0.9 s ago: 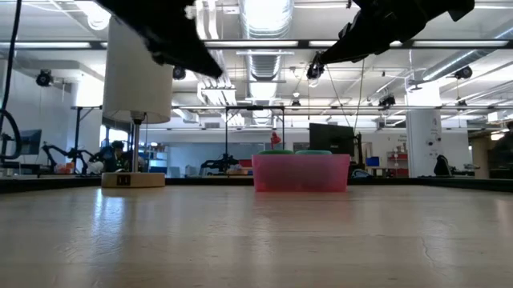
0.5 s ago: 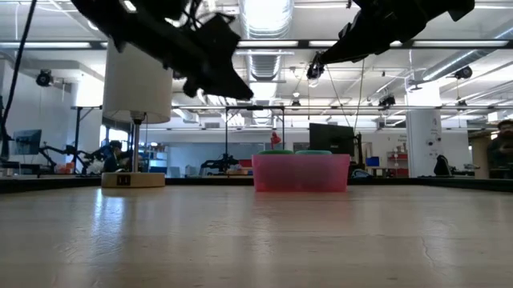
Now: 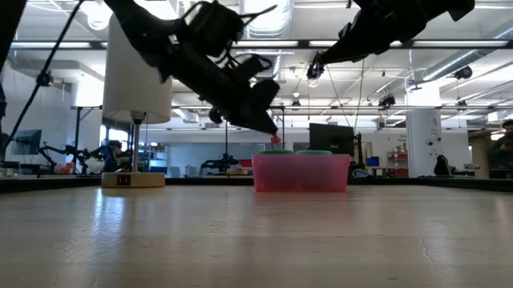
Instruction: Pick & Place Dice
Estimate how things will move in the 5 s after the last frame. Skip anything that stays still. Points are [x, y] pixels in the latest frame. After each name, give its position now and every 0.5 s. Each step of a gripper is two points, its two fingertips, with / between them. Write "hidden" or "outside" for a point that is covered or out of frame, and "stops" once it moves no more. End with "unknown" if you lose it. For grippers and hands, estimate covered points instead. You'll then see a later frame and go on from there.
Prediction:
robot's left gripper: [273, 130]/[275, 130] [274, 137]/[277, 137] [270, 139]/[277, 139] [268, 151]/[275, 152] [272, 144]/[279, 144] [263, 124]/[266, 124] [223, 76]/[223, 76] [171, 51]/[171, 51] [151, 51]/[151, 51] [143, 45]/[143, 45] [135, 39]/[135, 39]
robot's right gripper: [322, 61]/[321, 62] [323, 62]/[322, 63] [323, 62]/[322, 64] [323, 62]/[322, 64] [323, 63]/[322, 64] [323, 62]/[322, 63] [341, 27]/[341, 27] outside outside outside outside

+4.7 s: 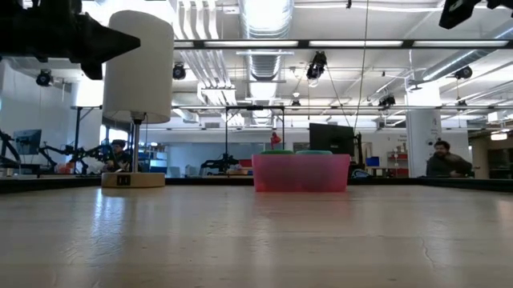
robot's left gripper: [141, 41]/[141, 41] [129, 40]/[129, 40] [130, 53]/[130, 53] [132, 71]/[132, 71] stops
robot's right gripper: outside outside outside [435, 12]/[435, 13] [431, 46]/[431, 46] stops

